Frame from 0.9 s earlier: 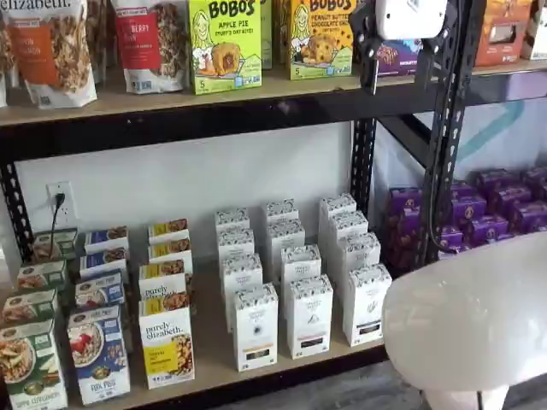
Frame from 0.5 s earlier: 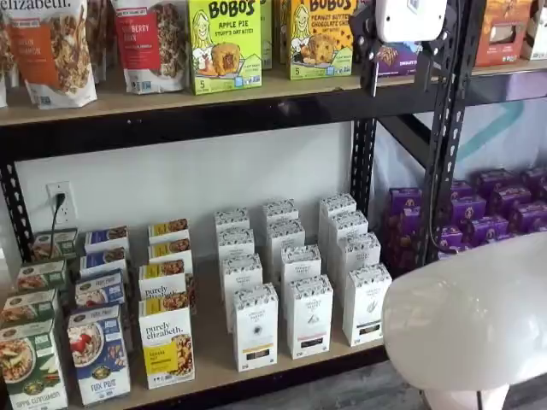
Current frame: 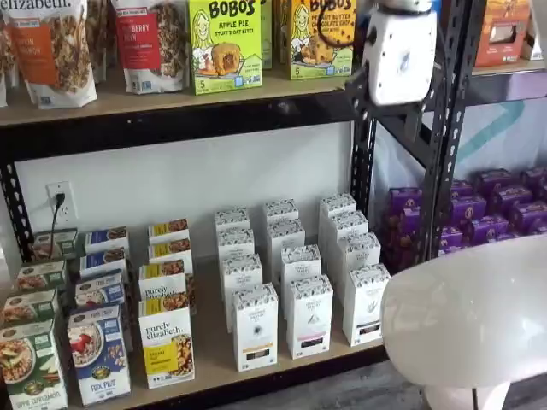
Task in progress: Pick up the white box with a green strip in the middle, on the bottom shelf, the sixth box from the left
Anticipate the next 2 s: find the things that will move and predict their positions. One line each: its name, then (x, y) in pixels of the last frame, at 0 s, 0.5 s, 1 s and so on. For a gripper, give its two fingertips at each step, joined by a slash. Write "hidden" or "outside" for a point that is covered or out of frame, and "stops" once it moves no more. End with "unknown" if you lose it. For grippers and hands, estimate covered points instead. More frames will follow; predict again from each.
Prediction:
robot gripper: (362, 144)/(412, 142) (354, 209)/(397, 203) (345, 246)/(384, 238) (336, 263)/(374, 257) (327, 281)/(363, 275)

